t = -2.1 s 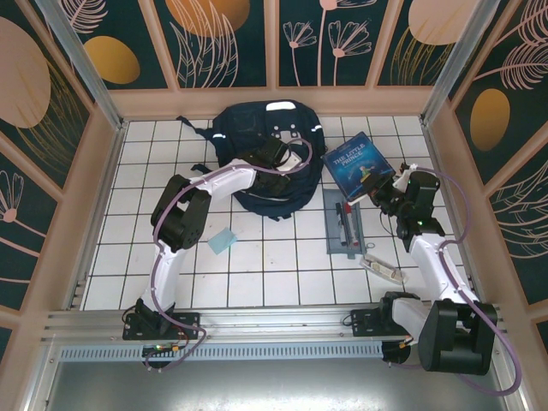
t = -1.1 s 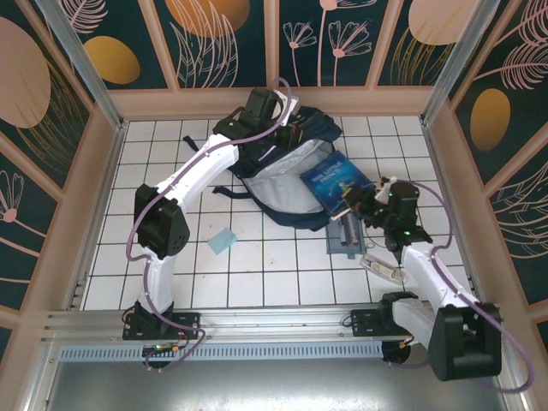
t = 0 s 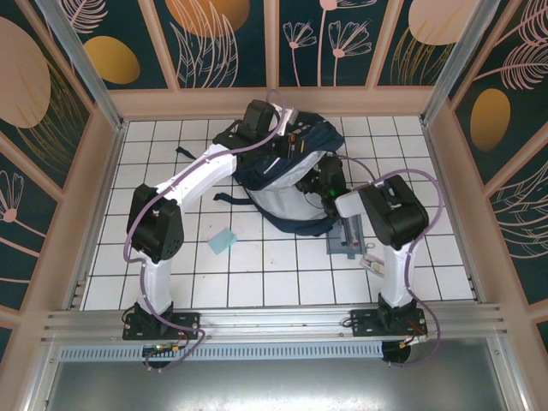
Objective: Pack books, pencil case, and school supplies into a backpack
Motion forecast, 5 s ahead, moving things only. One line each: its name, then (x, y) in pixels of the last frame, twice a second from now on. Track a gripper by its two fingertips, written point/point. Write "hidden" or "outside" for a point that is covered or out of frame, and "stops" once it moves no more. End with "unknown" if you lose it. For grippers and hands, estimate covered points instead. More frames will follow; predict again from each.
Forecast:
navy backpack: (289, 173) (281, 171) (270, 174) (252, 177) (247, 175) (243, 173) (248, 173) (252, 174) (255, 174) (257, 175) (258, 178)
light blue sticky note pad: (223, 241) (223, 241) (223, 241) (222, 241) (222, 241) (221, 241) (217, 243) (214, 244) stops
left gripper: (304, 145)/(303, 148) (294, 145)/(293, 148) (283, 163)/(282, 167) (276, 179)/(275, 182) (290, 182)/(287, 184) (303, 185)/(299, 185) (300, 180)/(296, 181) (297, 176)/(293, 176) (296, 173)/(292, 174) (296, 172)/(293, 173) (298, 167)/(295, 168)
right gripper: (298, 175)/(299, 186) (309, 165)/(314, 181) (329, 167)/(332, 177) (334, 164)/(335, 174) (334, 166)/(335, 175) (335, 167)/(335, 176) (324, 168)/(327, 170) (313, 170)/(319, 163) (306, 170)/(313, 160) (303, 168)/(308, 159) (304, 177)/(307, 170)

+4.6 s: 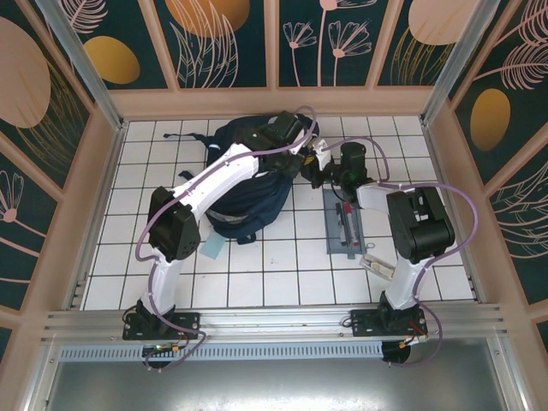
navy backpack: (257, 176) (258, 179) (260, 182) (261, 186) (262, 178) (264, 170) (269, 169) (263, 165) stops
left gripper: (296, 172)/(293, 173) (298, 166)/(295, 167) (300, 159)/(298, 162) (302, 152)/(301, 156) (306, 156)/(304, 159) (310, 159)/(308, 161) (301, 151)/(295, 160) (288, 191)/(278, 202) (275, 214)/(270, 217) (271, 217)/(267, 218) (271, 217)/(267, 218)
right gripper: (302, 168)/(307, 159) (304, 179)/(307, 172) (306, 191)/(308, 185) (307, 202)/(308, 198) (298, 210)/(299, 206) (289, 218)/(290, 214) (290, 217)/(291, 213) (295, 201)/(295, 197) (298, 204)/(297, 200) (297, 207)/(297, 203) (300, 209)/(301, 202)

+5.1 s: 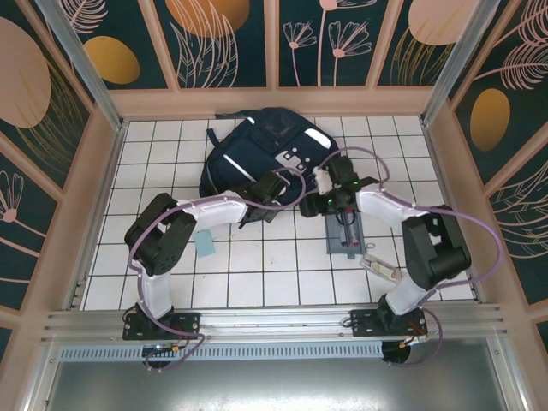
navy backpack: (266, 163) (266, 161) (269, 157) (270, 153) (267, 150) (265, 149) (265, 149) (267, 149) (271, 151) (279, 153) (291, 152)
left gripper: (271, 217)/(267, 218) (269, 217)/(265, 218) (267, 210)/(263, 211) (269, 197)/(264, 203) (279, 190)/(275, 200) (284, 195)/(282, 203) (284, 191)/(281, 195) (279, 199)/(276, 201) (261, 210)/(259, 212) (264, 208)/(261, 213) (293, 200)/(291, 204)
right gripper: (301, 209)/(302, 201) (311, 175)/(317, 183) (312, 174)/(319, 185) (309, 174)/(316, 187) (299, 172)/(306, 185) (297, 169)/(303, 180) (298, 167)/(302, 178) (300, 168)/(304, 177) (310, 167)/(315, 177) (320, 150)/(329, 167) (317, 162)/(329, 184)

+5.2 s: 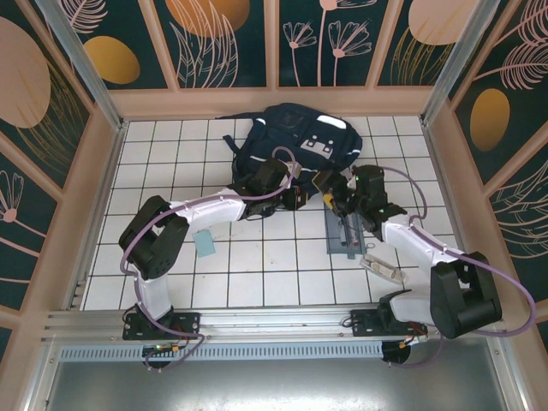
navy backpack: (296, 151) (296, 153) (295, 156) (276, 163) (245, 173) (232, 177) (230, 176) (230, 174) (238, 169) (250, 160) (260, 156)
left gripper: (307, 196)/(306, 199) (293, 198)/(292, 201) (280, 199)/(279, 202) (282, 201)/(281, 205) (293, 204)/(293, 208) (296, 204)/(295, 208) (292, 202)/(291, 206) (285, 202)/(284, 206) (272, 208)/(271, 212) (245, 205)/(244, 208) (256, 189)/(256, 192)
right gripper: (314, 177)/(326, 200) (311, 181)/(323, 201) (309, 184)/(321, 201) (308, 176)/(319, 191) (309, 160)/(319, 174) (304, 161)/(313, 174) (297, 174)/(303, 183) (293, 179)/(297, 185) (303, 167)/(306, 172) (316, 160)/(319, 164) (321, 156)/(329, 170)

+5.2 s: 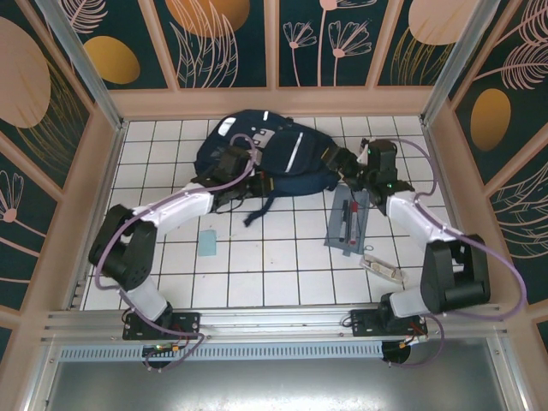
navy backpack: (266, 155) (279, 155) (279, 156) (281, 156) (283, 157) (281, 161) (277, 169) stops
left gripper: (273, 182)/(273, 186) (295, 183)/(295, 187) (281, 186)/(281, 190) (268, 177)/(266, 184) (261, 175)/(257, 184) (256, 165)/(252, 173) (250, 141)/(246, 150) (247, 137)/(243, 146) (247, 164)/(245, 171) (251, 170)/(250, 175) (255, 170)/(255, 174)
right gripper: (323, 153)/(335, 174) (305, 171)/(315, 194) (304, 174)/(313, 191) (304, 174)/(318, 193) (326, 156)/(338, 173) (320, 159)/(327, 171) (285, 183)/(291, 192) (278, 192)/(282, 200) (313, 180)/(316, 187) (318, 178)/(320, 181) (314, 177)/(316, 176)

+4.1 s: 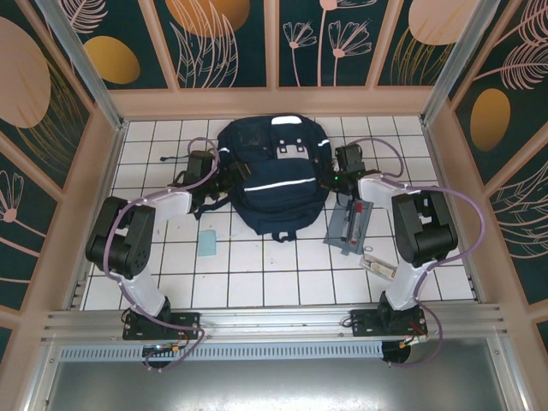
left gripper: (247, 170)/(246, 176) (252, 170)/(251, 175) (256, 170)/(256, 174) (260, 170)/(261, 173) (261, 169)/(262, 173) (261, 169)/(262, 172) (261, 168)/(261, 171) (259, 166)/(260, 170) (268, 166)/(267, 171) (284, 165)/(279, 174) (296, 164)/(289, 176)
right gripper: (320, 178)/(323, 184) (317, 178)/(319, 180) (313, 177)/(315, 176) (310, 176)/(312, 171) (312, 178)/(315, 179) (314, 180)/(318, 186) (314, 170)/(319, 178) stops

